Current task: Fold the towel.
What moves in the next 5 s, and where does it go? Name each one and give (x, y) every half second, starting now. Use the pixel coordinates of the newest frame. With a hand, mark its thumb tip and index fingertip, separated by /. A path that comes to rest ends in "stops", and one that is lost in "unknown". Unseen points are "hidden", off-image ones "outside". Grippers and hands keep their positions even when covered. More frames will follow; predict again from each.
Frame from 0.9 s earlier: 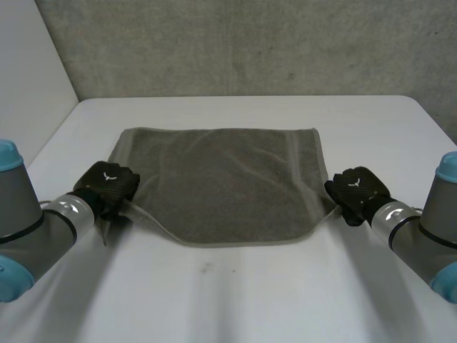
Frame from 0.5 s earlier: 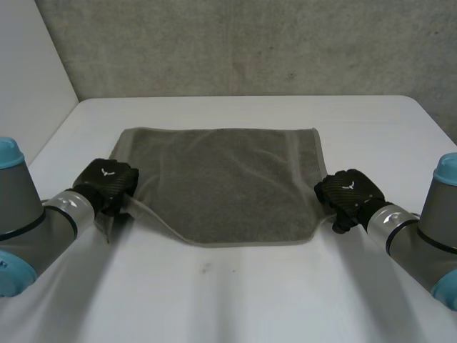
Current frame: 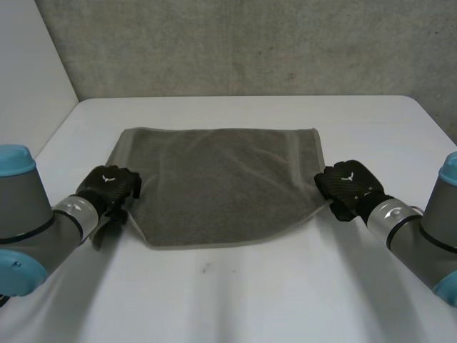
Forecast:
gray towel: (216, 184) (216, 179) (230, 185) (240, 202) (239, 29) (237, 179) (251, 218) (253, 192) (252, 192) (250, 196) (279, 200)
left robot hand: (119, 219)/(137, 195) (104, 232)/(115, 216) (72, 194)/(89, 171) (95, 184)/(111, 168) (61, 43)/(76, 29) (109, 207)/(124, 193) (86, 212)/(105, 192) (128, 164)/(142, 150) (133, 169)/(155, 132) (131, 185)/(156, 127) (132, 194)/(152, 131)
right robot hand: (334, 209)/(319, 186) (358, 196)/(347, 176) (413, 185)/(389, 166) (394, 179)/(374, 161) (425, 38)/(412, 17) (377, 195)/(361, 177) (429, 229)/(403, 212) (389, 170)/(375, 156) (384, 184)/(367, 147) (385, 210)/(367, 168) (383, 218)/(371, 196)

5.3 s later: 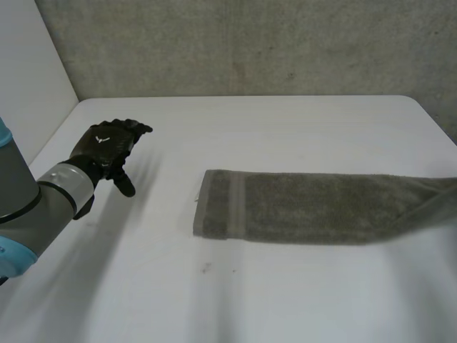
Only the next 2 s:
gray towel: (325, 207) (266, 204) (257, 205) (249, 205) (244, 206)
right robot hand: outside (235, 204)/(216, 182) (228, 218)/(208, 196) (221, 232)/(199, 209) (216, 240)/(194, 217)

